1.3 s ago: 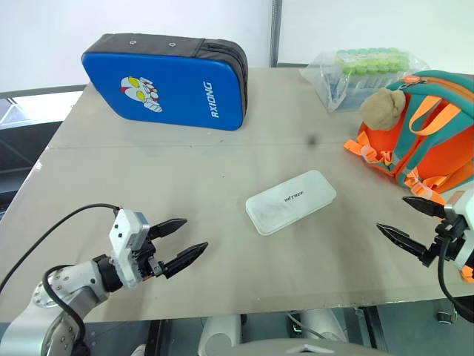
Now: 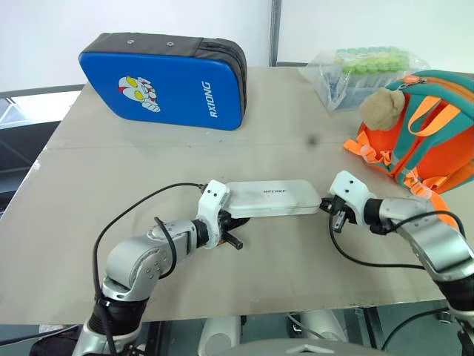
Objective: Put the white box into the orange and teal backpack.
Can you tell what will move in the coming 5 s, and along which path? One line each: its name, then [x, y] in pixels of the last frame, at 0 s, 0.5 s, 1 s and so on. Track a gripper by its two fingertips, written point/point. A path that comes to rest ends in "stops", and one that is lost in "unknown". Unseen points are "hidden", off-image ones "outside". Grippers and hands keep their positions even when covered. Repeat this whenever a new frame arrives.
white plastic box: [270, 198] [267, 204] [267, 207] [271, 207] [263, 199] [258, 188] [253, 167] [239, 151] [218, 143] [198, 135] [218, 153]
orange and teal backpack: [425, 131] [425, 131] [425, 131] [425, 131] [425, 131] [425, 130] [426, 128] [417, 127] [377, 142] [337, 156] [329, 165]
tan plush keychain: [382, 109] [382, 109] [382, 109] [382, 109] [382, 109] [384, 107] [387, 101] [372, 97] [334, 127] [297, 157] [286, 178]
left gripper: [250, 218]/[240, 205] [220, 228]/[210, 220] [204, 223]/[199, 226] [241, 198]/[234, 207] [249, 200]/[243, 205] [251, 193]/[246, 198] [248, 175]/[243, 180] [236, 160]/[230, 165] [214, 158]/[209, 160] [192, 155]/[187, 155] [208, 174]/[202, 168]
right gripper: [318, 205]/[321, 201] [319, 214]/[321, 210] [327, 208]/[330, 204] [317, 201]/[319, 197] [309, 200]/[311, 197] [332, 179]/[334, 175] [373, 145]/[375, 141] [384, 127]/[388, 123] [354, 150]/[359, 146] [325, 173]/[331, 169] [316, 186]/[324, 182]

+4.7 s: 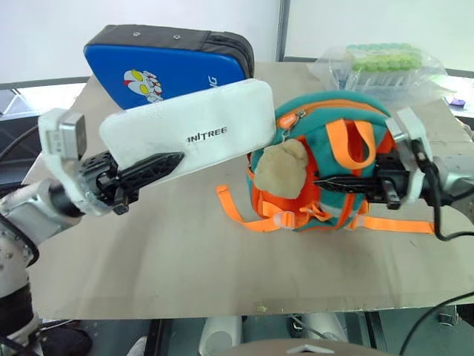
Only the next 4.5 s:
white plastic box: [190, 132] [237, 168] hidden hidden hidden hidden hidden hidden hidden hidden
orange and teal backpack: [321, 162] [334, 168] [324, 171] [315, 156] [317, 156] [318, 157] [315, 148] [321, 141] [327, 145] [326, 148]
tan plush keychain: [281, 169] [289, 185] [274, 186] [278, 162] [281, 160] [280, 160] [240, 154] [241, 180] [239, 174] [243, 182]
left gripper: [184, 154]/[179, 154] [224, 188]/[218, 178] [308, 157]/[303, 151] [217, 163]/[211, 148] [251, 159]/[246, 153] [286, 150]/[280, 154] [243, 145]/[238, 149] [244, 177]/[237, 177] [244, 168]/[237, 164] [233, 197]/[211, 181]
right gripper: [313, 182]/[320, 178] [318, 188]/[326, 184] [304, 192]/[312, 188] [301, 162]/[308, 159] [303, 165]/[310, 161] [304, 168]/[311, 165] [333, 122]/[339, 119] [350, 108]/[355, 105] [337, 156]/[343, 152] [372, 214]/[390, 182]

